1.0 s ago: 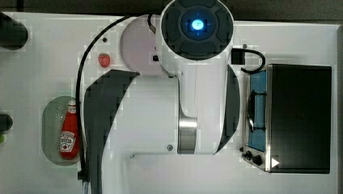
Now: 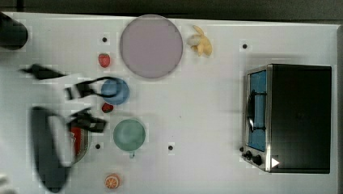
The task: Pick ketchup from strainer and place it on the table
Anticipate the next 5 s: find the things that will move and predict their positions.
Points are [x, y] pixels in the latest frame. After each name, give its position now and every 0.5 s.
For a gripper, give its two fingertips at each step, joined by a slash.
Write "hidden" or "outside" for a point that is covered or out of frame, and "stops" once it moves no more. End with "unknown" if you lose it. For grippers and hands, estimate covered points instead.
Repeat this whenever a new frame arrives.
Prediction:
red ketchup bottle: [70, 131] [70, 131] [70, 131] [70, 131] [70, 131] [70, 129] [69, 130] [61, 111] [107, 87] hidden [190, 108]
gripper: [100, 122]/[67, 110] [50, 146]/[19, 145] [56, 144]/[28, 144] [70, 140]/[44, 139] [81, 142]/[58, 139] [76, 136]/[60, 134] [76, 141]/[58, 140] [63, 126]/[41, 122] [125, 95]/[106, 89] [197, 103]/[181, 94] [193, 117]/[177, 109]

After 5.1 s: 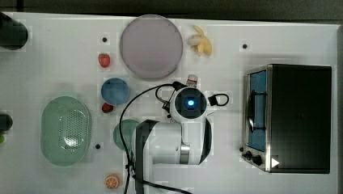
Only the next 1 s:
gripper: [190, 119]/[175, 112] [189, 122]/[169, 113] [194, 105]/[171, 91]

